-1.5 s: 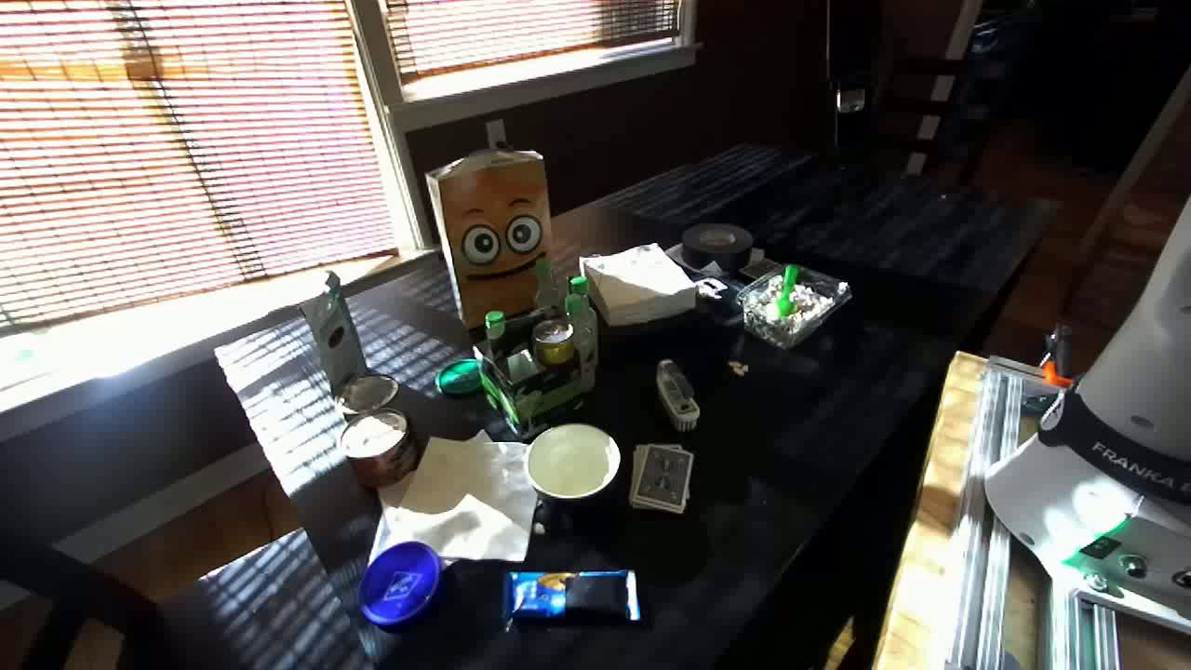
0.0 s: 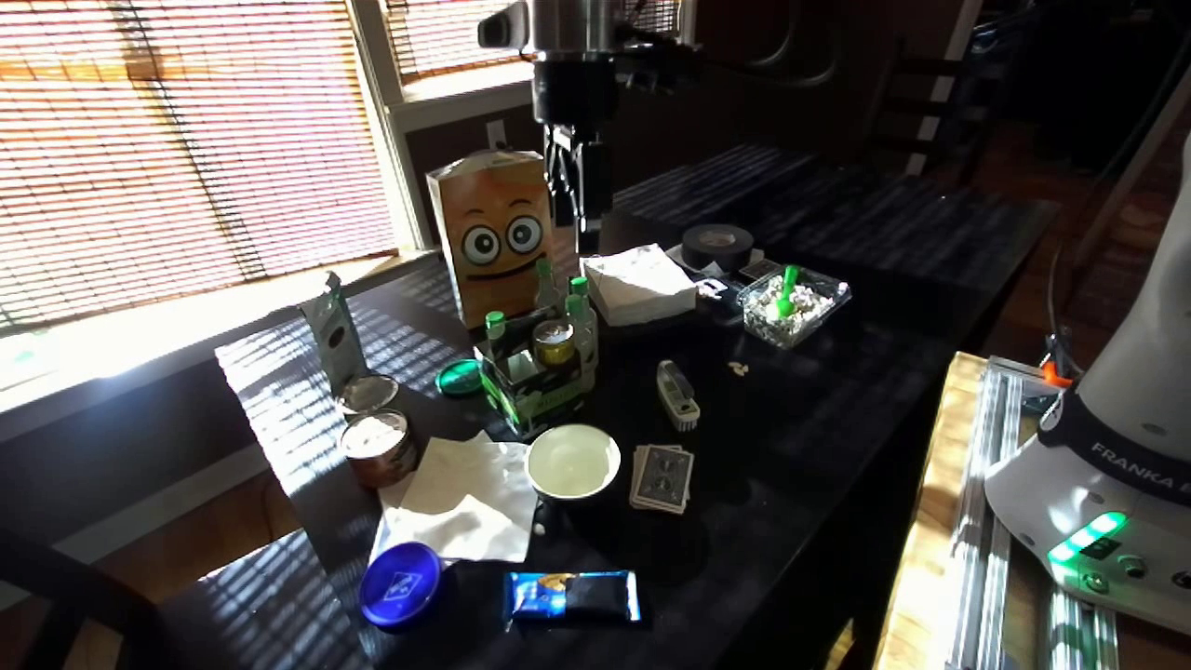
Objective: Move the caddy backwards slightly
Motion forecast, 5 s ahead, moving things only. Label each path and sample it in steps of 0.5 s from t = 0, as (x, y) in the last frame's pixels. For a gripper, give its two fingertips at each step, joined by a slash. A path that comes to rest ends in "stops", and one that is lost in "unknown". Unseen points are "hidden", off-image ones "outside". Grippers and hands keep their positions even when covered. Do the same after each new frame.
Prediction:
green cardboard bottle caddy: (536, 380) (536, 380) (536, 380) (536, 380) (536, 380) (534, 380) (526, 383) (522, 377) (503, 334) (506, 345) (464, 317)
gripper: (568, 222)/(590, 247) (547, 245)/(568, 270) (541, 303)/(553, 332) (500, 317)/(506, 348) (522, 325)/(533, 354) (524, 331)/(534, 349) (520, 336)/(520, 338) (518, 334)/(519, 335) (498, 283)/(498, 284) (501, 294)/(502, 295) (457, 265)/(457, 266)

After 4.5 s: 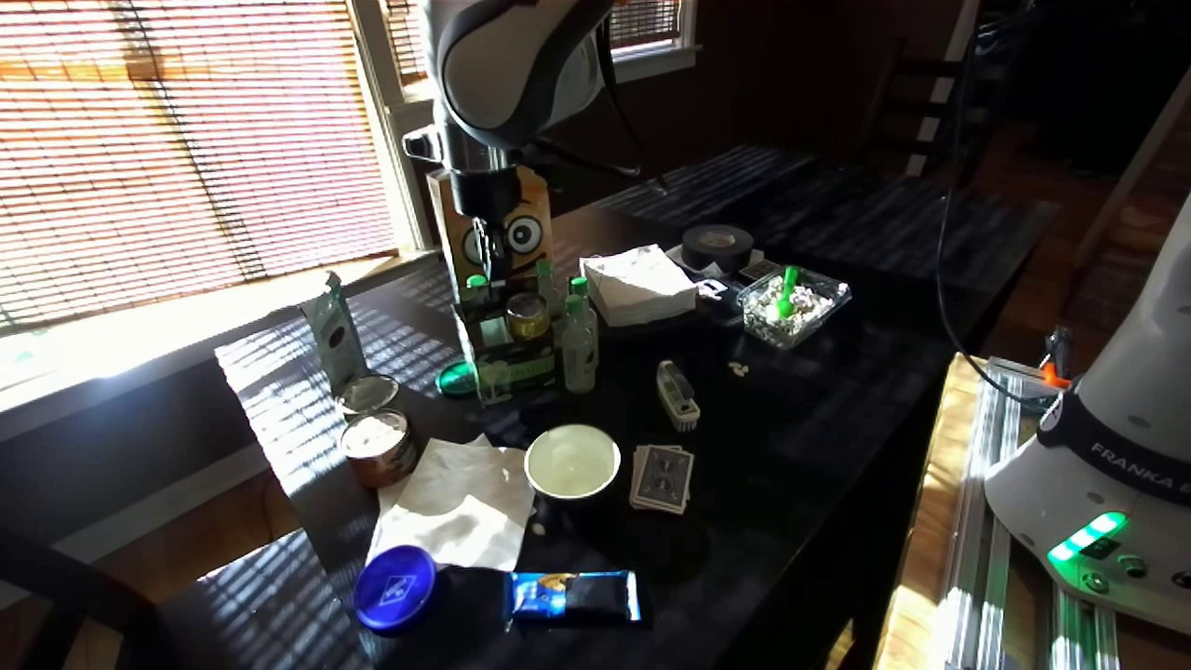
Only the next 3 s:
green cardboard bottle caddy: (506, 346) (461, 315) (437, 318) (416, 311) (424, 324) (430, 333) (430, 333)
gripper: (500, 294)/(500, 295) (455, 264)/(455, 265) (431, 268)/(432, 269) (406, 270)/(407, 271) (407, 278)/(407, 279) (417, 283)/(421, 287) (369, 246)/(385, 266)

